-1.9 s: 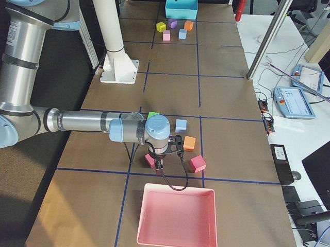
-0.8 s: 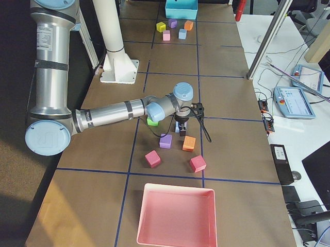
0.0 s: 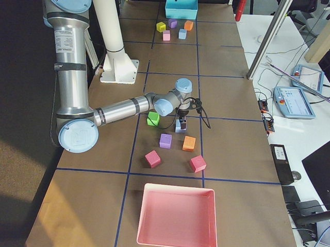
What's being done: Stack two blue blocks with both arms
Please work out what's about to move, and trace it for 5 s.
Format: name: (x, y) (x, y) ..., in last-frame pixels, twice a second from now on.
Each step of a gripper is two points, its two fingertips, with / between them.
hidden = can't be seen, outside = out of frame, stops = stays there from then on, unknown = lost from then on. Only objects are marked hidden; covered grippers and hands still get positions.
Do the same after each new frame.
light blue block: (181, 126) (181, 126) (183, 117) (185, 103) (188, 88) (188, 80) (186, 76) (184, 72) stops
robot's left gripper: outside/(175, 3) (176, 0)/(175, 4) (175, 0)/(175, 4) (175, 0)/(175, 4) (176, 0)/(175, 4) (176, 0)/(175, 4) (175, 0)/(175, 4) (176, 0)/(175, 4) outside/(178, 3) outside/(186, 2) (188, 5)/(186, 8)
robot's right gripper: (181, 117)/(183, 129) (180, 119)/(182, 131) (179, 124)/(181, 135) (181, 121)/(183, 128) (187, 93)/(188, 100) (185, 73)/(185, 78) (182, 71)/(182, 76) (186, 68)/(186, 75) (204, 68)/(205, 77) (202, 95)/(207, 107) (174, 132)/(181, 148)

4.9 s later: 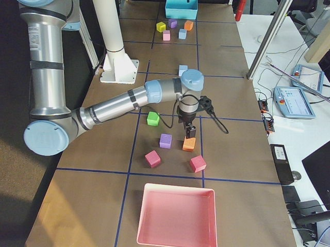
light blue block: (183, 34) (183, 34) (183, 34) (183, 34) (183, 34) (183, 34) (185, 39) (185, 49) (183, 60) stops
robot's left gripper: (188, 1)/(187, 5) (187, 15)/(185, 19) (185, 26)/(183, 31) (183, 29)/(181, 34) (183, 33)/(181, 38) (183, 35)/(182, 38) (187, 38)/(186, 41) (184, 51)/(184, 55) (183, 61)/(183, 66) (183, 64)/(182, 69) (183, 65)/(183, 69)
robot's right gripper: (182, 123)/(189, 138) (165, 142)/(171, 158) (164, 144)/(170, 160) stops

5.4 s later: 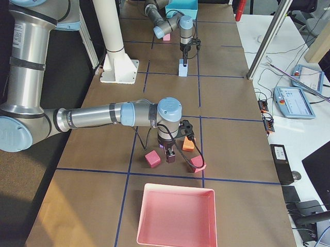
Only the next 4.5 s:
robot's left gripper: (185, 60)/(185, 67) (190, 42)/(189, 48) (190, 15)/(187, 20) outside/(183, 1) outside stops
robot's right gripper: (163, 144)/(169, 161) (163, 145)/(169, 161) (164, 146)/(168, 163) (163, 149)/(166, 167) (163, 150)/(166, 167) (164, 149)/(166, 167) (164, 149)/(166, 166) stops

